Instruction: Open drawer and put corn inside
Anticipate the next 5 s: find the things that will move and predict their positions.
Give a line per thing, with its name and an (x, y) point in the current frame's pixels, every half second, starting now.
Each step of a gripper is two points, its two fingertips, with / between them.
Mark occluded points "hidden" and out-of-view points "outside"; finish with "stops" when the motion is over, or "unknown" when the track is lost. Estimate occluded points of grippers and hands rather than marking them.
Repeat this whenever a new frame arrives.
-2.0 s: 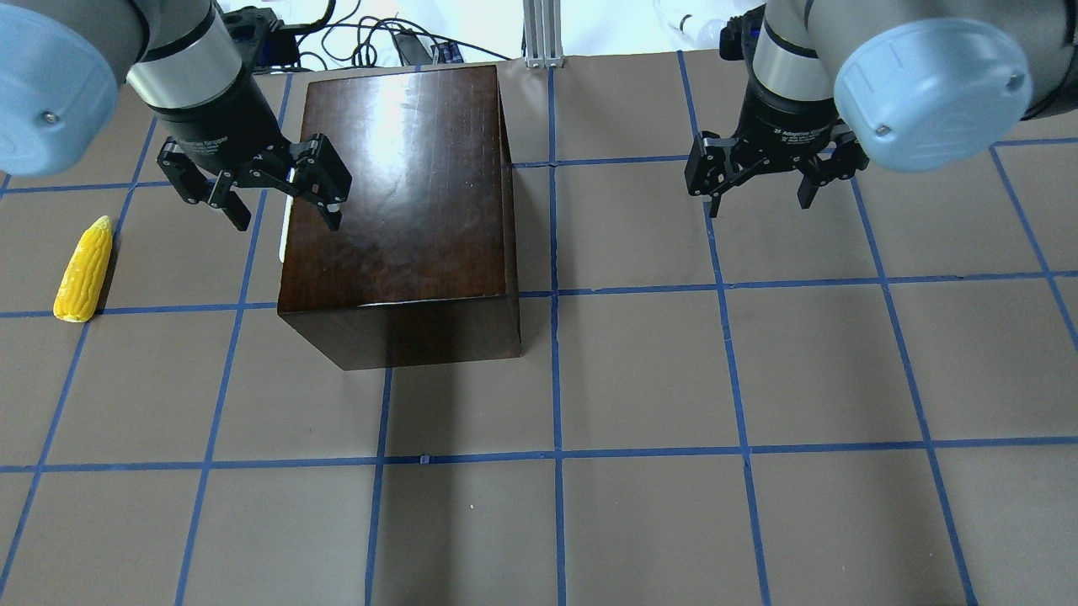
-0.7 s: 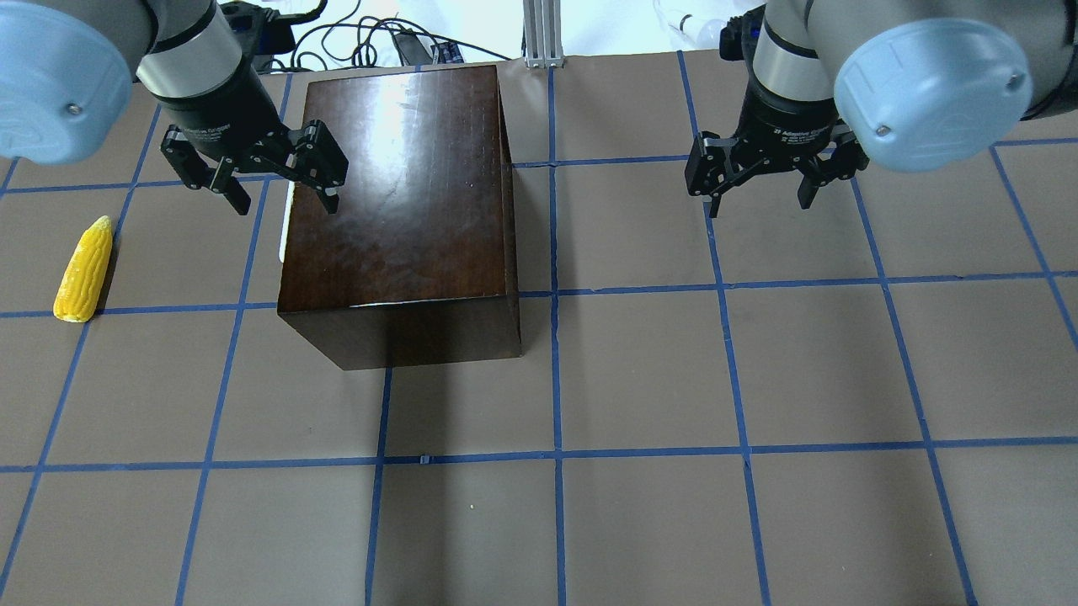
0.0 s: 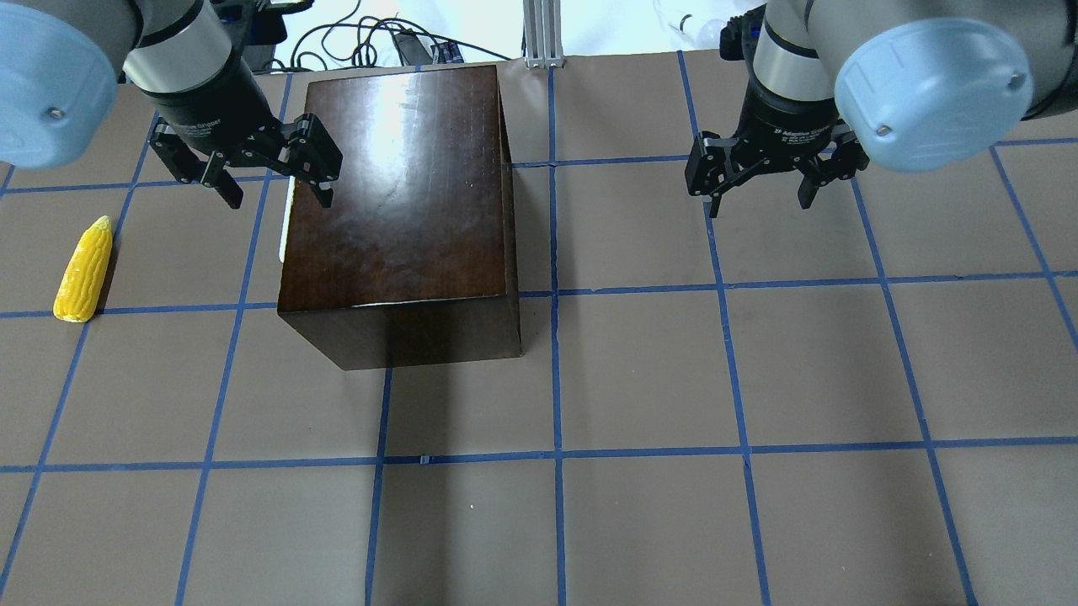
robot's left gripper: (244, 202)/(326, 200) (214, 197)/(296, 191) (161, 192)/(245, 182) (110, 185)/(188, 178) (121, 195)/(188, 186) (178, 211)/(235, 199) (205, 226)/(259, 207) (226, 227)/(279, 209) (245, 224)/(296, 206) (252, 230)/(302, 212) (255, 234)/(305, 217)

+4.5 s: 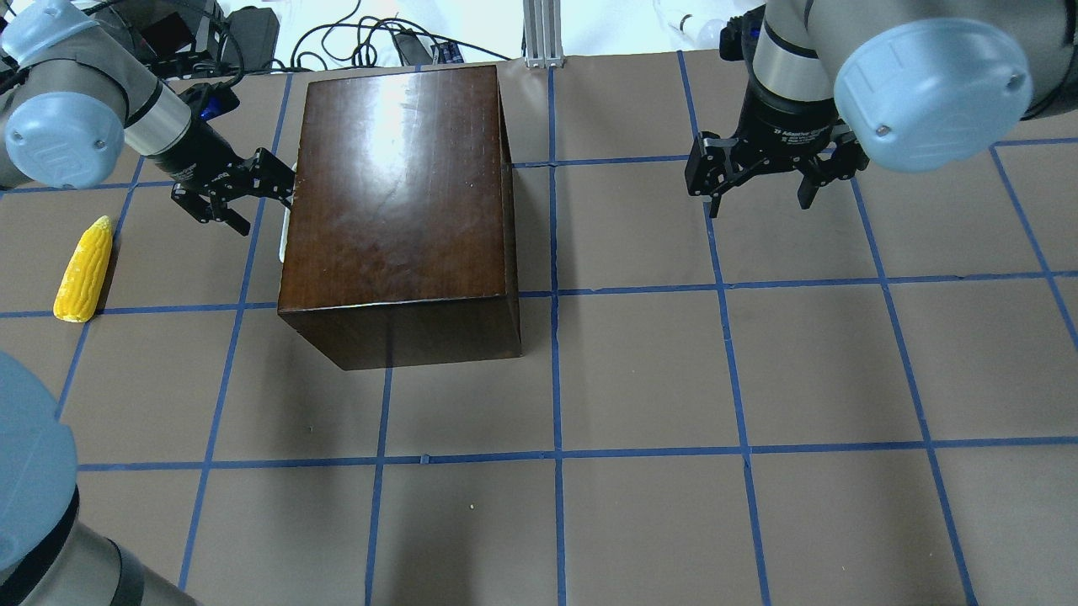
wooden drawer with white handle: (386, 222) (386, 222) (386, 222) (381, 222) (369, 222) (357, 224) (346, 224) (335, 225) (323, 226) (307, 228) (294, 229)
robot's left gripper: (253, 230)/(303, 213) (255, 234)/(305, 217) (255, 236)/(304, 220) (246, 235)/(296, 221) (231, 235)/(281, 225) (218, 233)/(268, 223) (202, 234)/(252, 225) (196, 232)/(245, 225) (183, 235)/(232, 230) (163, 238)/(213, 235) (150, 234)/(199, 234)

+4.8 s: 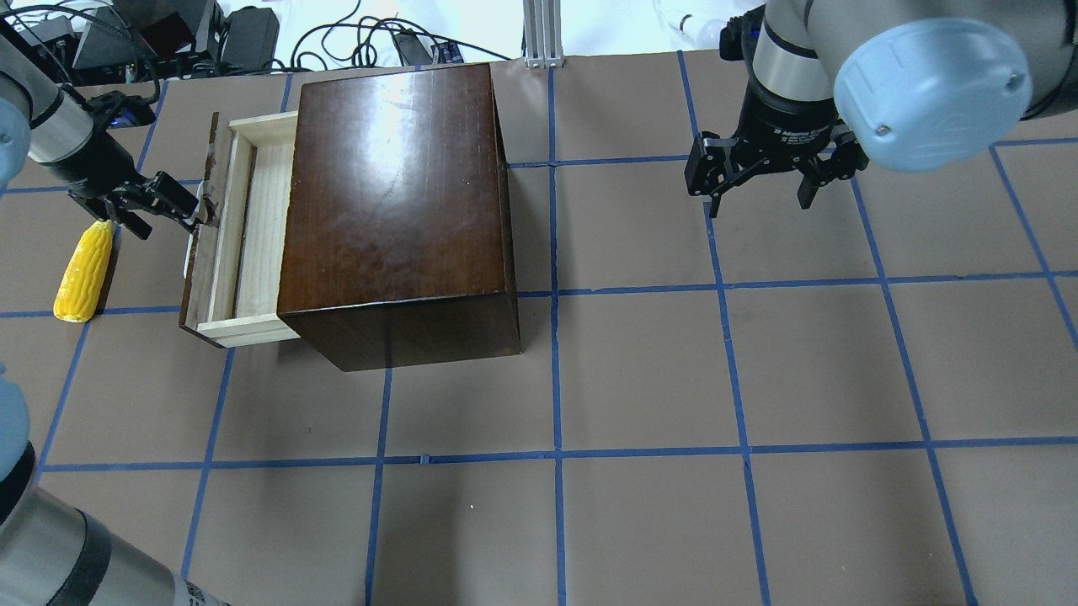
yellow corn cob: (84, 269) (84, 269) (84, 269) (84, 269) (84, 269) (84, 269) (84, 269) (83, 269) (73, 262) (60, 234) (63, 193)
robot's left gripper: (153, 236)/(203, 234) (140, 236)/(189, 237) (111, 221)/(162, 222) (38, 222)/(94, 221) (24, 242)/(82, 241) (38, 257)/(94, 254) (54, 272)/(108, 267) (69, 276)/(116, 273) (75, 269)/(97, 268) (65, 244)/(82, 243) (68, 197)/(85, 197)

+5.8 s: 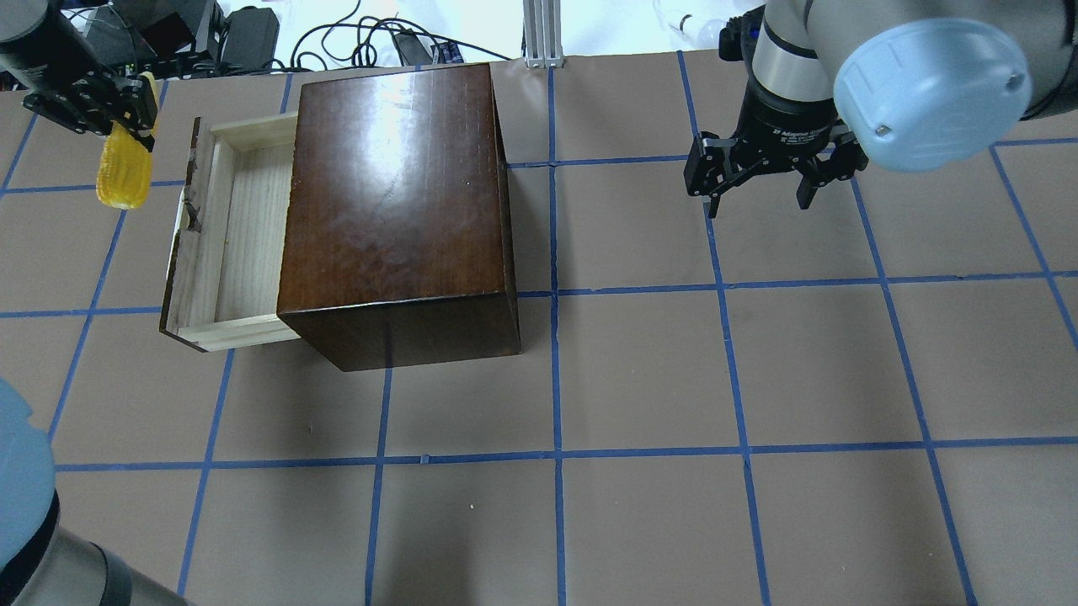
yellow corn cob: (128, 145) (189, 164) (241, 190) (260, 200) stops
robot's left gripper: (137, 150)/(156, 148) (209, 170)/(226, 167) (246, 198)/(262, 194) (263, 207)/(281, 203) (240, 200)/(291, 188) (205, 170)/(268, 155) (180, 132)/(251, 121) (261, 138)/(334, 133) (289, 169)/(365, 164) (262, 194)/(343, 193) (274, 203)/(353, 200)

